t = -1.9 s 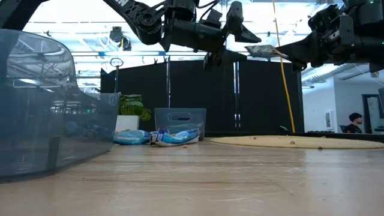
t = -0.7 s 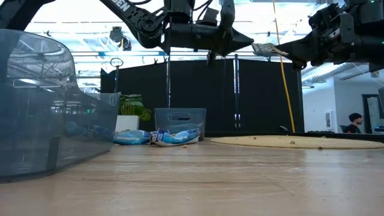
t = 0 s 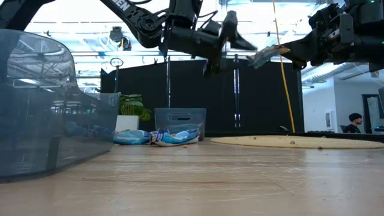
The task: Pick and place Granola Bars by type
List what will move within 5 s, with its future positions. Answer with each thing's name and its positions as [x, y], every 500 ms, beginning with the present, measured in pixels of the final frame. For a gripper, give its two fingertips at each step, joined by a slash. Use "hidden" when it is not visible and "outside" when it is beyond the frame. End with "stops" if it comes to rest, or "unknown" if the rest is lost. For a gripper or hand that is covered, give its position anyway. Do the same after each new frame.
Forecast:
opened blue granola bar: [268, 55] [266, 51] [264, 90] [262, 130] [262, 137] [255, 139] [254, 139] [254, 139] [259, 134] [262, 139] [262, 138]
robot's left gripper: [245, 63]/[255, 47] [243, 64]/[254, 49] [251, 60]/[259, 43] [221, 89]/[228, 78] [196, 48]/[201, 37] [188, 44]/[192, 32] [187, 40]/[190, 27] stops
robot's right gripper: [273, 45]/[273, 45] [273, 39]/[273, 39] [272, 47]/[272, 47] [276, 88]/[273, 90] [261, 116]/[265, 119] [255, 130]/[260, 135] [241, 126]/[247, 133] [249, 136]/[254, 140] [261, 142]/[261, 142] [234, 103]/[234, 103] [266, 107]/[268, 112]

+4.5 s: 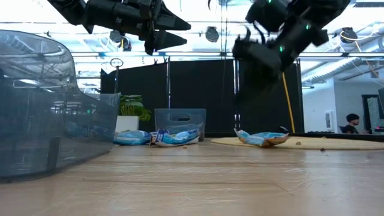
opened blue granola bar: [262, 139] [262, 138] [262, 138] [257, 130] [235, 95] [212, 59] [197, 63] [186, 94] [180, 113] [177, 119] [176, 121]
robot's left gripper: [187, 40]/[190, 27] [187, 41]/[190, 28] [187, 40]/[190, 27] [188, 40]/[190, 26] [188, 35]/[189, 20] [142, 20]/[140, 6] [106, 40]/[103, 28] [92, 50]/[88, 39] [90, 56]/[87, 47] [89, 59]/[86, 49] [89, 58]/[83, 45]
robot's right gripper: [234, 103]/[234, 103] [266, 107]/[268, 112] [270, 131]/[273, 136] [269, 134]/[269, 134] [229, 96]/[229, 96] [208, 58]/[208, 58] [192, 51]/[192, 51] [182, 96]/[182, 96] [181, 117]/[181, 117] [176, 104]/[179, 109] [189, 20]/[184, 29]

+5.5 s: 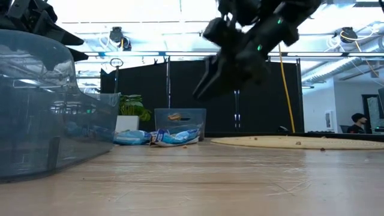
opened blue granola bar: [176, 121] [176, 121] [176, 121] [176, 126] [178, 130] stops
blue wrapped granola bar: [175, 137] [175, 137] [174, 137] [165, 136] [155, 112] [167, 55] [178, 20] stops
robot's left gripper: [89, 58]/[83, 45] [88, 61]/[83, 49] [88, 62]/[83, 50] [88, 63]/[84, 52] [88, 64]/[84, 52] [105, 49]/[96, 42] [130, 26]/[125, 25] outside outside outside outside
robot's right gripper: [201, 95]/[196, 93] [201, 129]/[198, 125] [201, 140]/[197, 136] [189, 137]/[186, 135] [184, 123]/[184, 123] [184, 34]/[183, 34] [189, 34]/[189, 34] [189, 36]/[189, 36] [188, 35]/[188, 35] stops

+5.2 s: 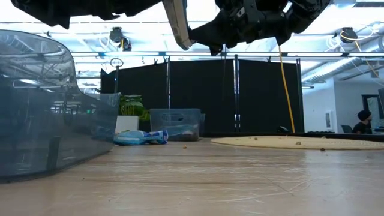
blue wrapped granola bar: [178, 18] [155, 20] [110, 16] [95, 17] [85, 18] [75, 30] [53, 42] [54, 53] [33, 144] stops
robot's left gripper: outside outside outside outside outside [98, 4]/[98, 3] [77, 37]/[76, 36] [83, 49]/[82, 47] [89, 63]/[87, 54] [131, 75]/[132, 70] [131, 122]/[134, 119]
robot's right gripper: [187, 33]/[187, 33] [200, 45]/[196, 54] [251, 8]/[244, 20] [277, 46]/[275, 50] [283, 65]/[282, 68] stops

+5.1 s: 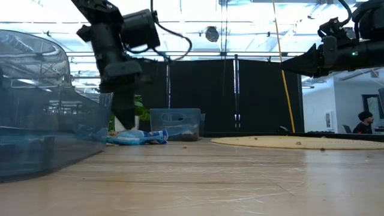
blue wrapped granola bar: [33, 144] [32, 144] [30, 145] [30, 145] [30, 145] [30, 145] [30, 145] [44, 143] [60, 142] [80, 140] [93, 139]
blue wrapped granola bar: [137, 137] [136, 137] [139, 100] [113, 14] [64, 2] [46, 27] [40, 87] [62, 99] [91, 97] [106, 96] [109, 97]
large translucent plastic bin: [47, 107] [47, 107] [46, 107] [46, 107] [46, 107] [46, 107] [46, 107] [54, 108] [65, 109] [74, 111] [78, 112]
robot's left gripper: [131, 129]/[133, 126] [129, 145]/[132, 144] [138, 112]/[138, 112] [123, 19]/[123, 18] [65, 0]/outside [35, 28]/[35, 26] [5, 99]/[5, 98] [52, 109]/[52, 108] [91, 102]/[91, 102] [116, 106]/[117, 106] [104, 91]/[104, 91]

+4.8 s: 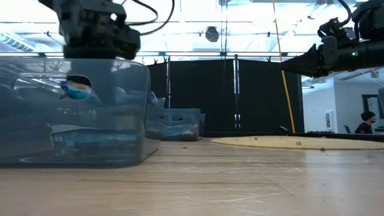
blue wrapped granola bar: [109, 96] [109, 99] [109, 102] [106, 110] [102, 118] stops
robot's left gripper: [111, 105]/[111, 104] [109, 65]/[109, 64] [114, 89]/[114, 89] [113, 114]/[112, 111] [70, 83]/[70, 73] outside outside outside outside outside [113, 31]/[114, 31]

